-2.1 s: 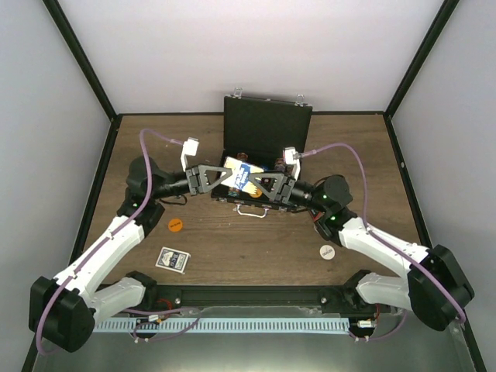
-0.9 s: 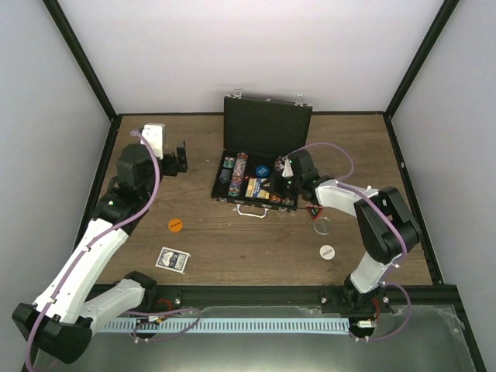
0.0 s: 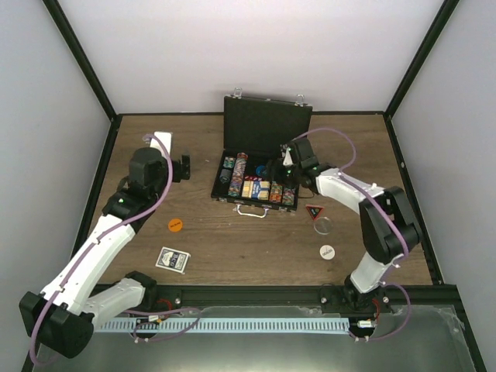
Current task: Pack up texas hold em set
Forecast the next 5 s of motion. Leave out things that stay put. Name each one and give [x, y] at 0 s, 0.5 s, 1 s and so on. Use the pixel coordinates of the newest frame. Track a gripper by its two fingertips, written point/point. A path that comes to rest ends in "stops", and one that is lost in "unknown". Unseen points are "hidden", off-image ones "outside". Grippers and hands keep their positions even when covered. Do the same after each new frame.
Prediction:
robot's left gripper: [154, 148]/[186, 152] [155, 149]/[187, 154] [155, 149]/[187, 153] [155, 149]/[187, 154] [156, 150]/[188, 154] [156, 150]/[188, 155] [143, 142]/[175, 143] [123, 150]/[154, 146] [125, 150]/[156, 146] stops
robot's right gripper: [260, 173]/[274, 178] [261, 183]/[272, 185] [261, 187]/[267, 188] [259, 182]/[267, 182] [258, 187]/[264, 187] [255, 186]/[264, 186] [235, 197]/[255, 187] [184, 257]/[197, 233] [176, 274]/[183, 246] [167, 282]/[174, 253] [161, 283]/[172, 253]

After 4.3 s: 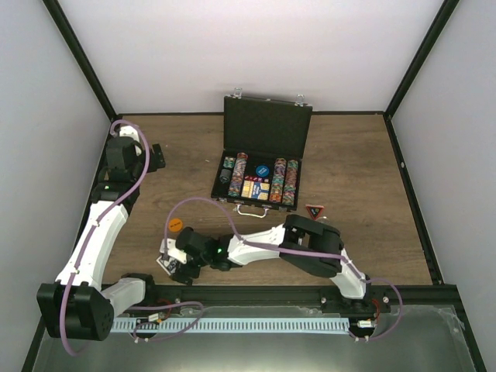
black and white card deck: [173, 263] [169, 264] [168, 262] [173, 263] [173, 263] [173, 263] [177, 260] [205, 244] [230, 210] [238, 199] [237, 192]
robot's left gripper: [126, 150]/[157, 146] [128, 150]/[158, 146] [130, 150]/[160, 146] [132, 150]/[162, 146] [132, 150]/[163, 147] [133, 150]/[163, 147] [134, 150]/[164, 147] [139, 150]/[169, 148] [199, 179]/[217, 177] [221, 189]/[232, 186] [228, 195]/[232, 193]
robot's right gripper: [171, 279]/[178, 249] [162, 282]/[171, 253] [164, 279]/[177, 251] [182, 273]/[195, 245] [178, 276]/[185, 246] [180, 278]/[184, 248] [178, 274]/[181, 254] [204, 265]/[210, 246] [234, 216]/[247, 201] [233, 211]/[247, 195] [233, 210]/[247, 195]

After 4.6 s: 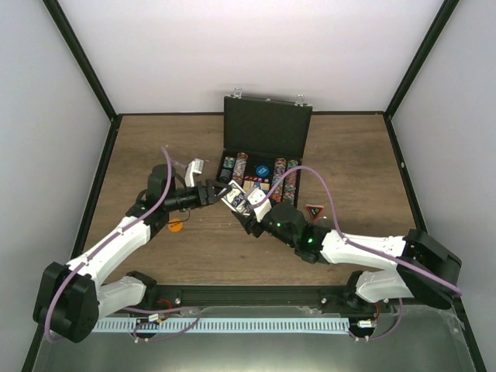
black and white card deck: [238, 198] [237, 190] [236, 181] [235, 172] [234, 170] [242, 166] [261, 158] [269, 165] [261, 169] [259, 167] [259, 165]
robot's left gripper: [223, 191]/[231, 188] [229, 194]/[231, 193] [228, 183]/[230, 182] [226, 169]/[227, 169] [225, 167]/[226, 167] [225, 166]/[226, 166] [203, 149]/[220, 149] [155, 142]/[187, 144] [153, 153]/[185, 157] stops
robot's right gripper: [233, 210]/[248, 195] [233, 210]/[247, 194] [242, 204]/[266, 185] [253, 185]/[264, 185] [240, 176]/[243, 176] [240, 173]/[241, 173] [261, 163]/[263, 164] [272, 168]/[275, 169] [264, 170]/[267, 171] [261, 167]/[265, 169] [262, 165]/[267, 167]

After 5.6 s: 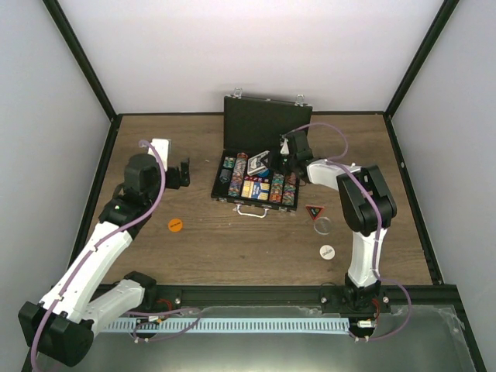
robot's right gripper: [263, 160]/[266, 162] [264, 163]/[268, 166] [263, 165]/[270, 169] [271, 160]/[283, 165] [267, 166]/[274, 168] [264, 169]/[270, 170] [256, 173]/[265, 173] [251, 174]/[258, 174] [252, 171]/[258, 171] [252, 157]/[260, 157] [256, 164]/[264, 163]

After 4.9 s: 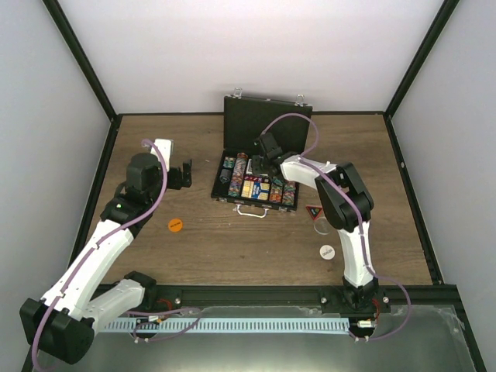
clear round disc: [322, 226] [322, 226] [322, 226] [322, 226] [322, 226] [322, 226] [322, 226] [322, 226] hidden [262, 165] [263, 166]
robot's right gripper: [256, 164]/[264, 163] [258, 165]/[275, 164] [304, 195]/[331, 203] [314, 216]/[340, 227] [312, 223]/[337, 232] [313, 221]/[333, 227] [314, 222]/[333, 228] [312, 213]/[329, 218] [267, 163]/[284, 164] [252, 162]/[273, 161] [277, 178]/[303, 179]

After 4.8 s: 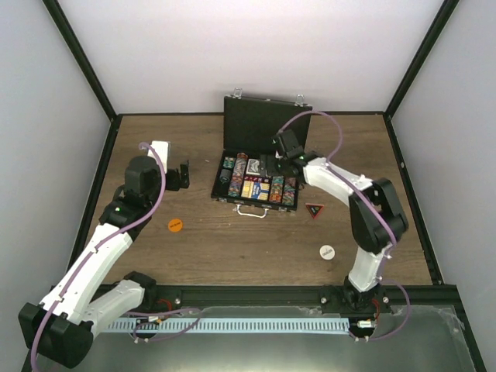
red and black triangular marker: [314, 209] [314, 209] [314, 209] [314, 210] [313, 211] [306, 197] [257, 189] [253, 191] stops
robot's right gripper: [261, 165]/[286, 165] [307, 198]/[334, 205] [304, 204]/[330, 209] [304, 201]/[327, 205] [305, 202]/[324, 205] [298, 186]/[318, 188] [245, 181]/[263, 180] [244, 182]/[268, 180] [269, 192]/[298, 192] [305, 234]/[334, 246] [314, 238]/[338, 253]

